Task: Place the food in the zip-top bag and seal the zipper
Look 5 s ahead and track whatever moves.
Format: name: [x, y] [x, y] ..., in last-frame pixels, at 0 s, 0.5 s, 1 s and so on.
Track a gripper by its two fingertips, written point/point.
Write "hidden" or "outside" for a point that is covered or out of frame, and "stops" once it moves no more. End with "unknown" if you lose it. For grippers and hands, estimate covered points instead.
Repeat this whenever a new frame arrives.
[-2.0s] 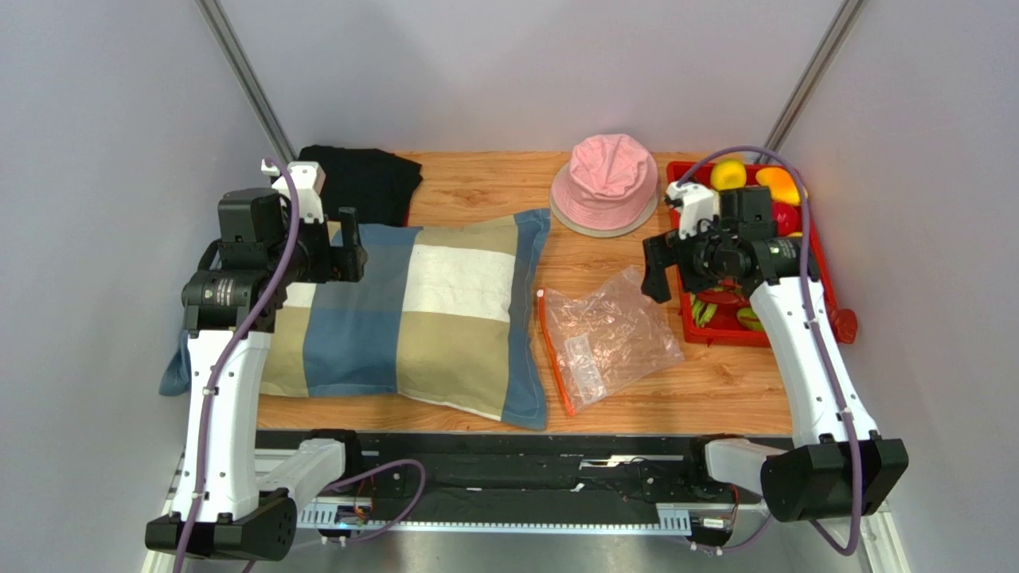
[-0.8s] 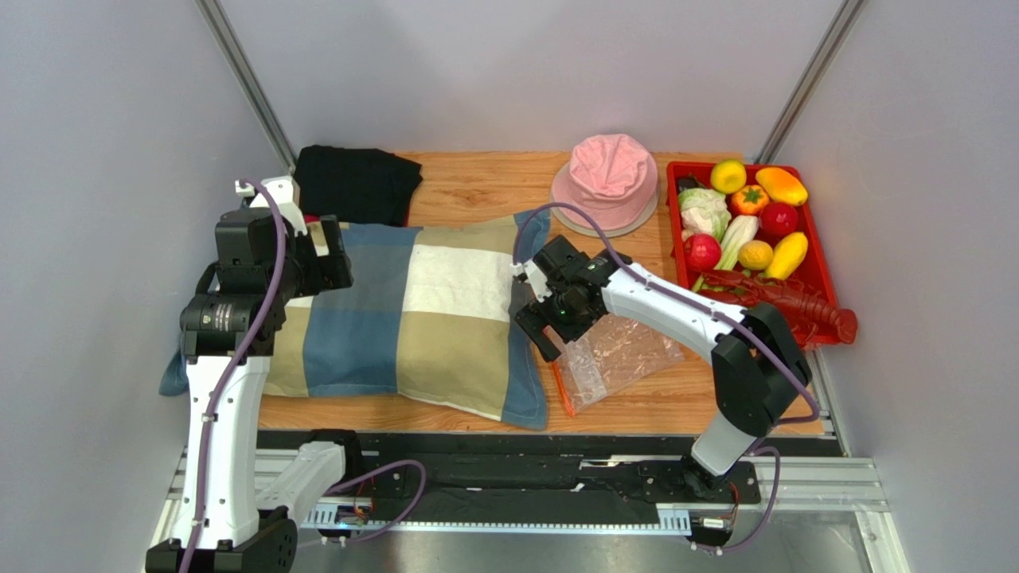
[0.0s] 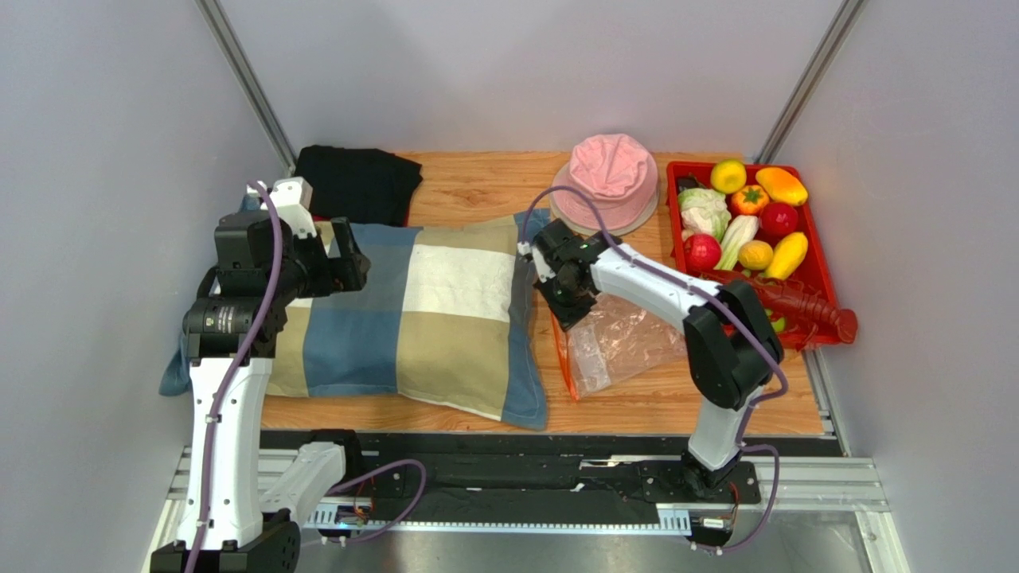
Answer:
clear zip-top bag with orange zipper: [616, 333] [595, 284] [562, 289] [556, 288] [557, 291] [554, 292] [544, 290] [556, 284] [571, 282] stops
robot's left gripper: [318, 267]/[366, 261] [416, 244]/[450, 255] [502, 266]/[521, 277] [533, 278]/[551, 289] [534, 252]/[553, 264] [538, 266]/[551, 273] [546, 272]/[546, 272] [550, 255]/[550, 255] [575, 258]/[575, 258] [596, 255]/[596, 255] [590, 255]/[590, 255]
robot's right gripper: [564, 328]/[564, 328] [582, 261]/[582, 261] [560, 272]/[560, 272] [561, 275]/[561, 275] [564, 281]/[564, 281] [562, 279]/[562, 279] [554, 271]/[558, 270] [583, 240]/[599, 242] [602, 252]/[620, 255] [607, 283]/[631, 283] [616, 273]/[618, 273]

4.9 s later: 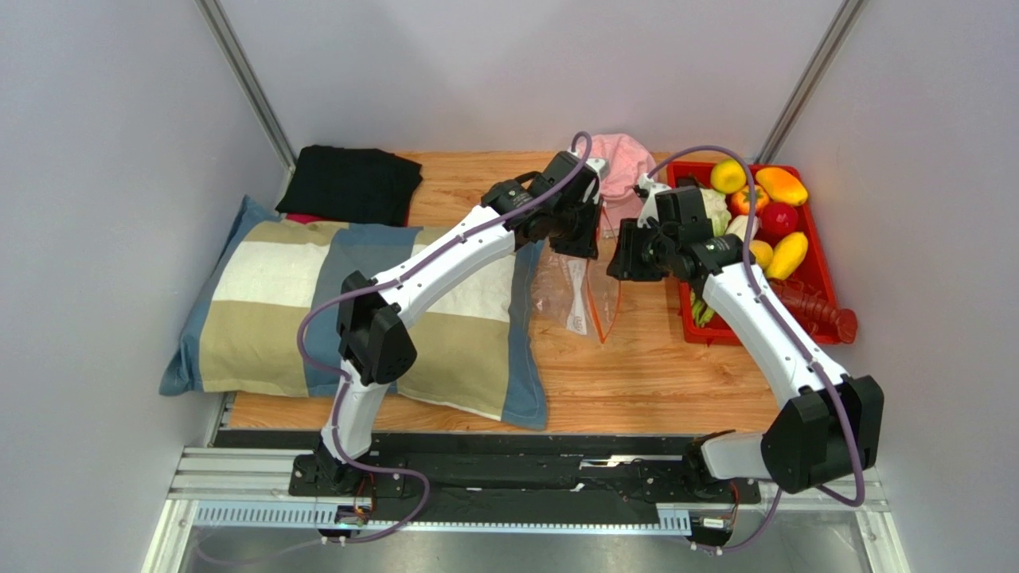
bright red apple: hidden hidden hidden hidden [702, 251] [702, 251] [702, 251] [702, 251] [702, 253] [711, 232] [629, 241]
robot's left gripper: [598, 256]/[598, 256] [547, 249]/[547, 249] [529, 262]/[532, 264] [528, 268]/[544, 274] [531, 264]/[531, 264] [554, 274]/[554, 274] [561, 264]/[561, 264] stops
robot's right gripper: [608, 271]/[621, 271] [633, 270]/[633, 270] [616, 280]/[616, 280] [607, 279]/[607, 279] [618, 266]/[618, 266] [616, 268]/[635, 266] [693, 235]/[724, 238] [701, 242]/[735, 248] [690, 249]/[721, 258] [700, 232]/[728, 239] [625, 226]/[645, 222]

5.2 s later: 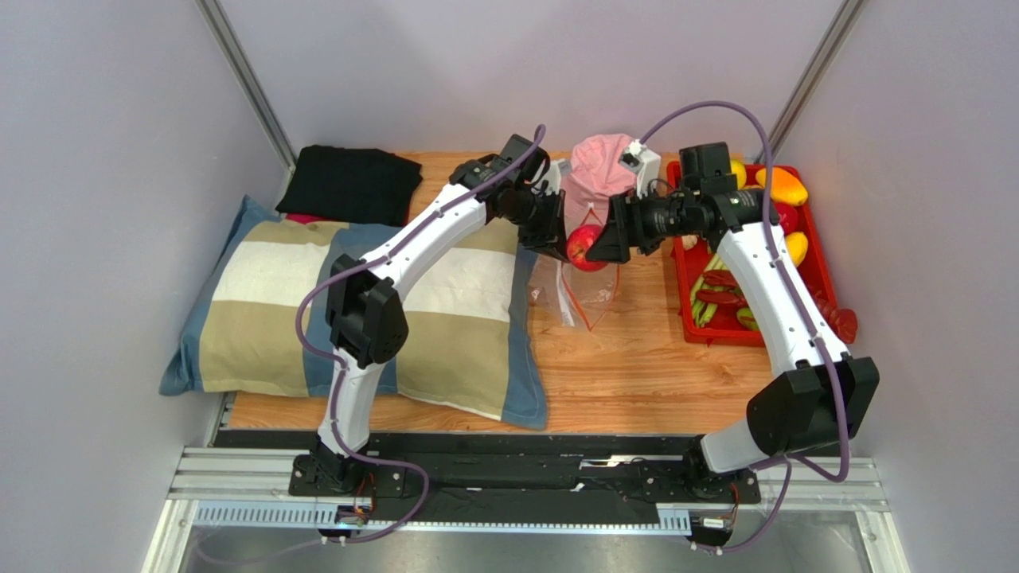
bright red apple: [586, 247] [589, 269] [563, 301] stops
white cauliflower: hidden hidden hidden [702, 210] [702, 210] [702, 211] [702, 212] [703, 213] [708, 212] [701, 192] [632, 176]
robot's right gripper: [589, 255]/[609, 244] [602, 258]/[629, 242] [617, 272]/[647, 251] [682, 216]/[719, 213] [704, 202]/[744, 194] [690, 219]/[724, 197] [688, 225]/[717, 198] [695, 220]/[705, 210] [703, 226]/[706, 224] [720, 191]/[725, 188] [635, 159]/[637, 159]

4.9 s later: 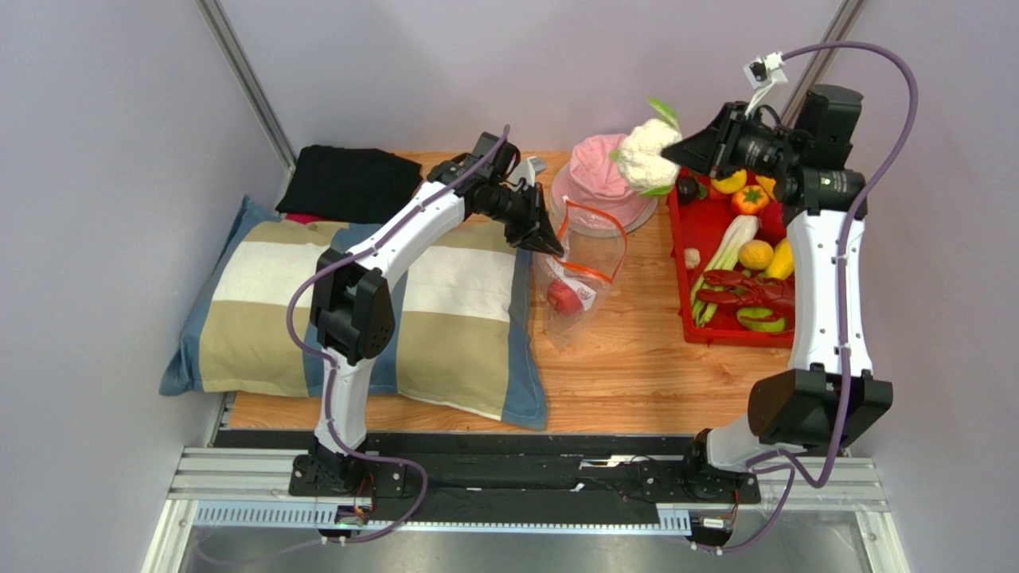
bright red apple: [565, 296] [565, 298] [555, 303] [553, 305] [548, 297] [544, 294] stops
white cauliflower: [648, 156] [583, 235] [601, 263] [586, 288] stops
round yellow-green mango: [728, 175] hidden hidden [728, 175] hidden [728, 175] [728, 175] [728, 175] [724, 178] [696, 153] [604, 234]
robot's right gripper: [665, 151]/[668, 150] [598, 225]/[600, 225] [614, 259]/[617, 258] [583, 274]/[595, 266] [633, 238]/[661, 228] [733, 184]/[770, 193] [727, 158]/[766, 166] [711, 174]/[749, 178] [712, 181]/[743, 183] [688, 147]/[719, 145] [578, 246]/[599, 232]

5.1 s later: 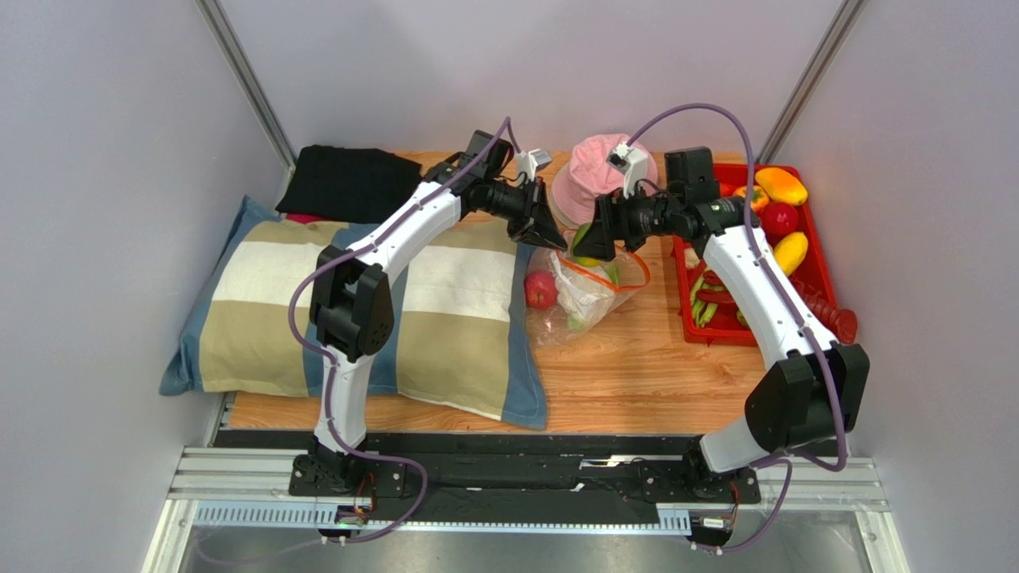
bright red apple: [541, 290] [552, 269] [548, 272] [543, 277] [543, 276] [543, 275] [543, 274] [543, 274] [543, 272] [543, 265] [545, 260]
round yellow-green mango: [589, 247] [597, 251] [591, 278] [584, 283] [584, 284] [584, 285] [583, 286] [583, 286] [583, 285] [584, 278] [588, 277]
dark red apple: [779, 218] [779, 218] [779, 218] [779, 218] [779, 218] [778, 218] [777, 218] hidden [599, 249] [582, 257] [596, 247]
robot's left gripper: [567, 247]/[567, 247] [586, 235]/[586, 235] [582, 232]/[582, 232] [575, 241]/[575, 241] stops
robot's right gripper: [575, 250]/[597, 237] [580, 261]/[602, 247] [581, 258]/[611, 238] [727, 170]/[769, 171] [761, 205]/[805, 208] [760, 217]/[803, 219] [765, 222]/[798, 222] [714, 181]/[746, 173] [584, 274]/[599, 255] [576, 258]/[593, 248] [588, 252]/[605, 243]

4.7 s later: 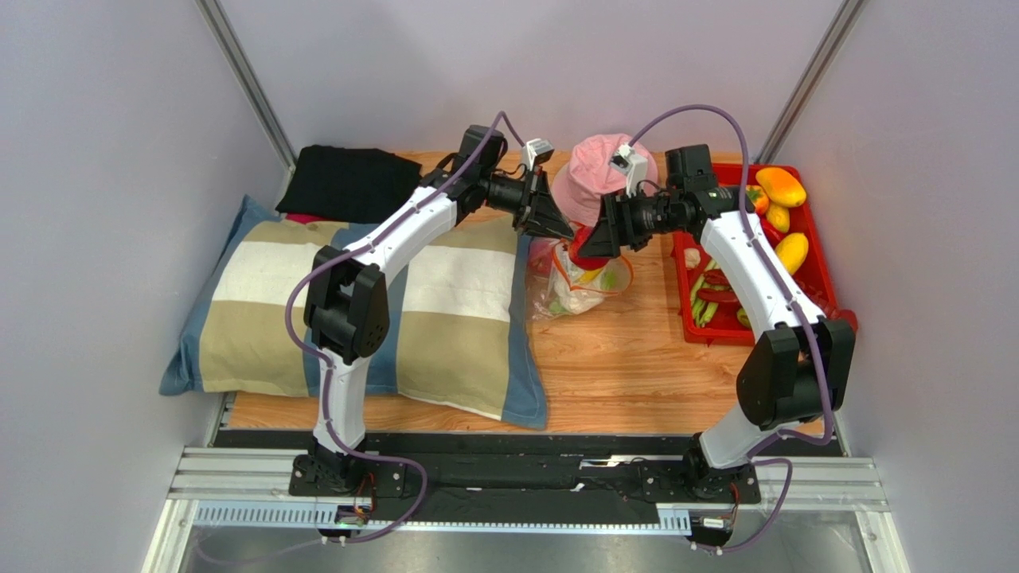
clear zip-top bag with orange zipper: [576, 274] [575, 280] [576, 283] [575, 282] [575, 284] [570, 287] [570, 292] [570, 300] stops
bright red apple: [545, 258] [545, 263] [543, 268] [543, 269] [543, 270] [547, 273] [573, 282] [582, 293] [575, 293] stops
white cauliflower: [575, 290] [570, 301] [571, 302] [570, 302] [570, 304] [568, 310] [581, 315] stops
round yellow-green mango: [588, 271] [588, 283] [594, 294] [593, 297] [591, 298] [580, 305] [563, 307] stops
dark red apple: [588, 248] [603, 247] [591, 259] [583, 260] [581, 261] [571, 267] [561, 279] [557, 293] stops
robot's left gripper: [575, 237]/[575, 237] [573, 239]/[573, 239] [575, 237]/[575, 237] [573, 234]/[573, 234] [571, 234]/[571, 234] [567, 242]/[567, 242] [532, 248]/[532, 248] [526, 266]/[542, 273] [534, 290]/[534, 290] [545, 282]/[545, 282] [549, 279]/[549, 279]
robot's right gripper: [580, 252]/[598, 244] [595, 254]/[613, 245] [566, 270]/[586, 257] [572, 268]/[599, 248] [601, 273]/[628, 258] [608, 288]/[608, 288] [607, 263]/[607, 263] [605, 280]/[605, 280] [612, 275]/[614, 275] [748, 171]/[785, 176] [767, 230]/[806, 230]

